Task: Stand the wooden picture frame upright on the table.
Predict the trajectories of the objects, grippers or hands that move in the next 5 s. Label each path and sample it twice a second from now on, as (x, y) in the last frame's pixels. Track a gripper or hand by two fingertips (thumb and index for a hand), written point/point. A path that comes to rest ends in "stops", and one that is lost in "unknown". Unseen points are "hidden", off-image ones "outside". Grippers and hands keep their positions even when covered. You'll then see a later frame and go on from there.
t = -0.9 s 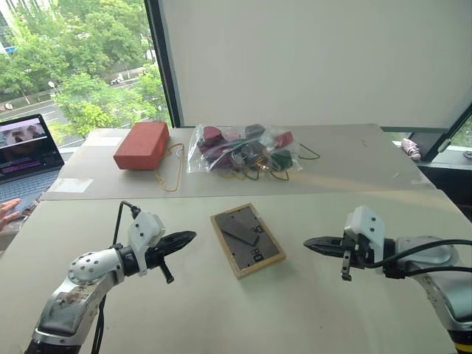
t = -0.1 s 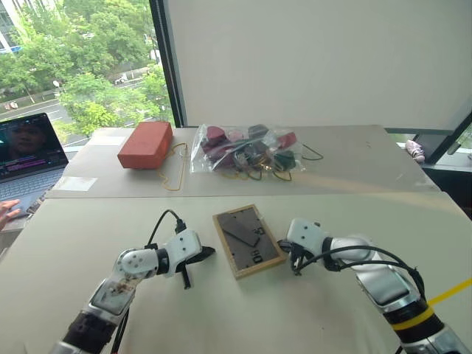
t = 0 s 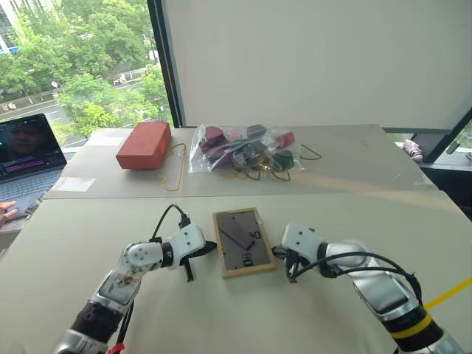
wooden picture frame: (244, 242) (235, 241) (235, 241) (236, 241) (237, 242) (238, 242) (238, 242) (242, 242) (243, 241) (240, 239) (239, 236)
left gripper: (217, 244)/(217, 246) (205, 242)/(205, 244) (211, 243)/(210, 249) (218, 245)/(214, 254) (222, 246)/(218, 257) (223, 246)/(219, 258) (223, 246)/(218, 258) (226, 248)/(222, 259) (228, 247)/(224, 259) (226, 243)/(221, 257) (225, 238)/(221, 255)
right gripper: (271, 249)/(273, 251) (265, 255)/(266, 257) (264, 254)/(265, 256) (263, 252)/(264, 255) (258, 245)/(261, 245) (233, 212)/(246, 202) (224, 229)/(238, 217) (224, 241)/(237, 224) (263, 241)/(274, 222) (280, 250)/(287, 233) (265, 241)/(271, 243)
human hand: (17, 210)/(16, 202) (9, 217)/(7, 210) (16, 214)/(14, 207) (23, 211)/(22, 203) (26, 209)/(24, 201) (25, 209)/(22, 201) (23, 211)/(20, 202) (21, 212)/(19, 204) (20, 210)/(18, 203) (16, 214)/(14, 207) (16, 214)/(14, 207)

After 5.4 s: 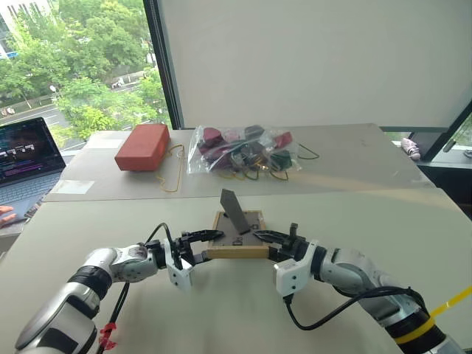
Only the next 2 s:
wooden picture frame: (238, 234) (259, 175) (258, 204) (259, 215) (257, 214)
left gripper: (224, 234)/(220, 253) (196, 215)/(214, 242) (189, 210)/(212, 236) (175, 219)/(201, 237) (159, 229)/(187, 236)
right gripper: (253, 233)/(259, 250) (268, 186)/(277, 188) (267, 205)/(277, 200) (289, 241)/(301, 229) (299, 258)/(319, 243)

